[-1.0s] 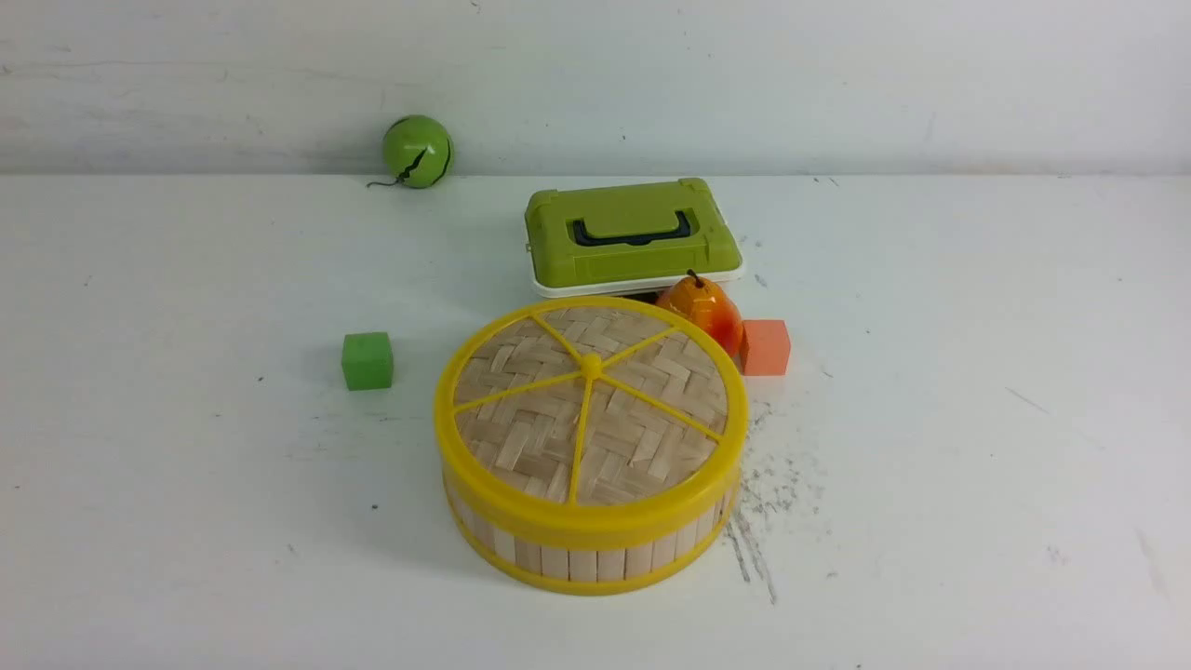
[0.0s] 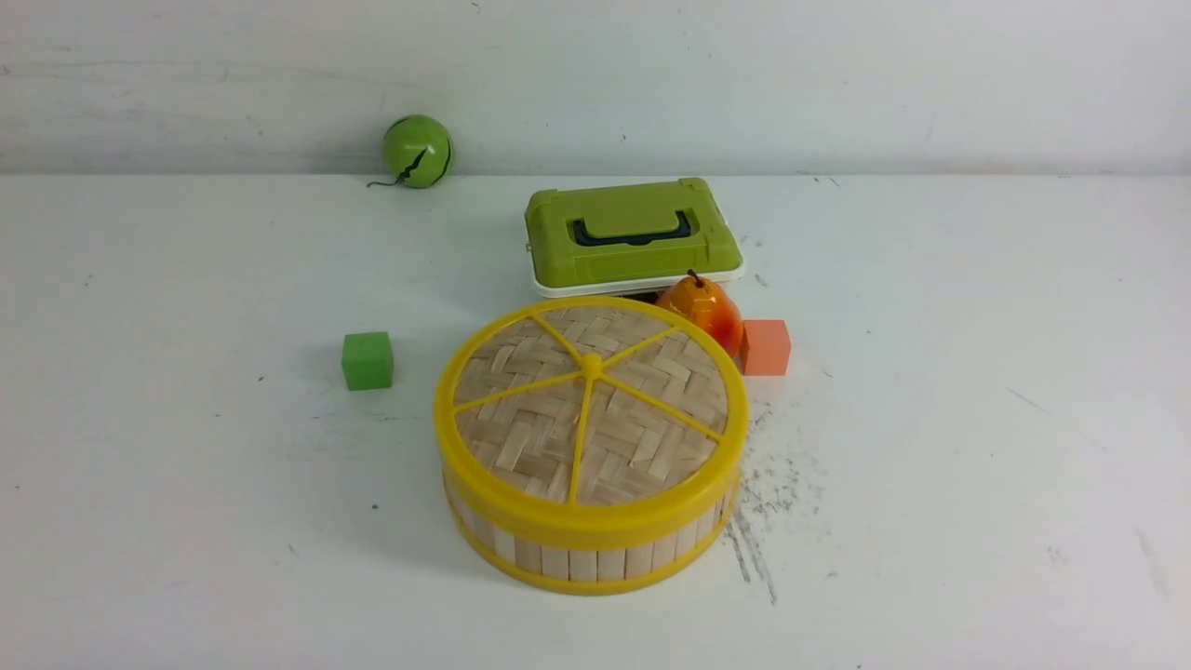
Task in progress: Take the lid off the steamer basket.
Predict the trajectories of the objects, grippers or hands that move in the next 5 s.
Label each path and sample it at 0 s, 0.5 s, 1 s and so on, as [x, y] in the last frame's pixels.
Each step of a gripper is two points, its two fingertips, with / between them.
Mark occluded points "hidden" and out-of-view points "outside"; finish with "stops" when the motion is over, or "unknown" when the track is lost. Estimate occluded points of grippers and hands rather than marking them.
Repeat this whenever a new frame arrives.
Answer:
yellow-rimmed woven bamboo steamer lid: [592, 411] [592, 411] [592, 411] [592, 411] [592, 411] [592, 411] [592, 411] [593, 411] [693, 286] [918, 401] [947, 491]
robot's right gripper: outside outside outside outside [1081, 356]/[1082, 355] [722, 297]/[725, 295] [578, 322]/[620, 298] [582, 365]/[605, 353] [640, 254]/[655, 246] [945, 304]/[963, 298] [942, 454]/[959, 450]

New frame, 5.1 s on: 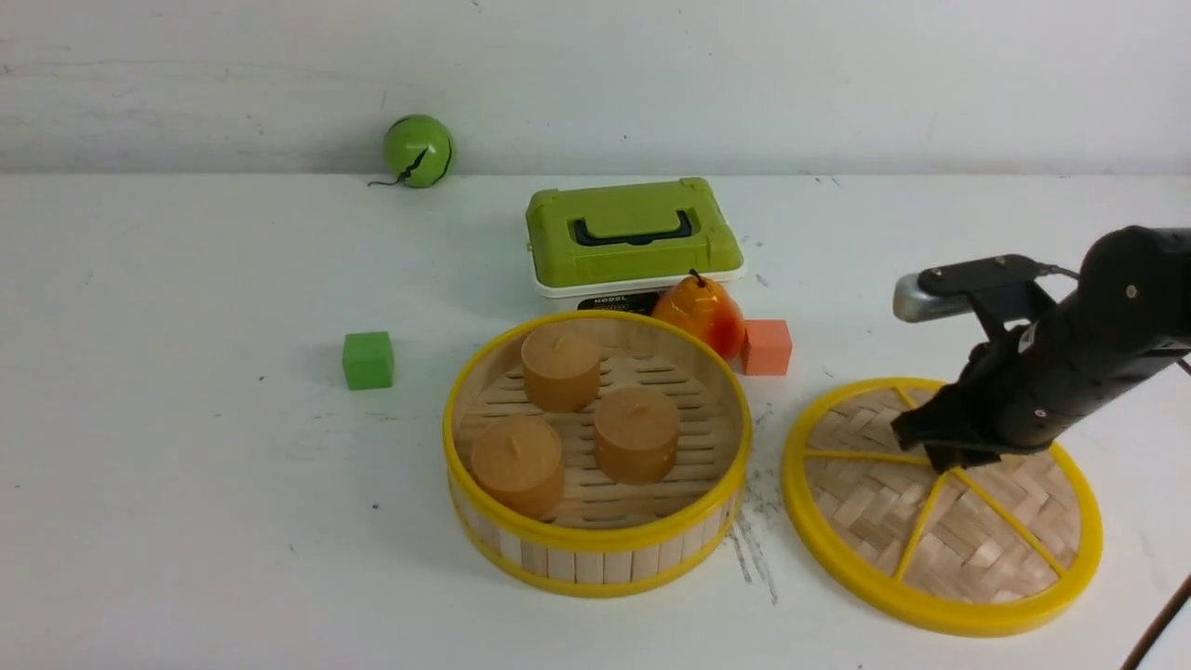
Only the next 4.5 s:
robot's right gripper: [936, 452]/[956, 448] [986, 302]/[1031, 295] outside outside outside outside outside stops

